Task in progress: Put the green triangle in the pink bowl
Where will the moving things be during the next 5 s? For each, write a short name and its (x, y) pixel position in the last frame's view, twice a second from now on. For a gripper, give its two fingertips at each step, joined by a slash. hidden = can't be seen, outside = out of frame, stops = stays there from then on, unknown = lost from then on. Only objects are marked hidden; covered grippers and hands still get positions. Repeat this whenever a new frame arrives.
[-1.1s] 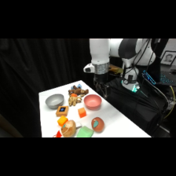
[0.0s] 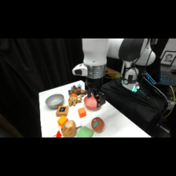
green triangle block: (85, 133) (85, 133) (85, 133) (85, 133) (85, 133) (85, 133) (85, 133) (84, 134) (84, 132) (85, 119) (87, 102)
gripper: (89, 97)/(98, 106) (82, 104)/(93, 115) (81, 112)/(92, 123) (81, 120)/(92, 129) (82, 123)/(92, 132) (82, 128)/(92, 136) (82, 131)/(90, 138) (85, 133)/(87, 136) (85, 133)/(85, 133) (86, 121)/(86, 121) (89, 104)/(89, 104)

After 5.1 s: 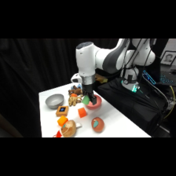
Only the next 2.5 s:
green triangle block: (87, 100) (89, 93) (90, 93) (90, 96) (91, 99) (92, 103)
gripper: (89, 102)/(89, 102) (91, 95)/(91, 95) (92, 96)/(92, 96) (92, 99)/(92, 99) (91, 99)/(92, 101) (90, 97)/(92, 102)

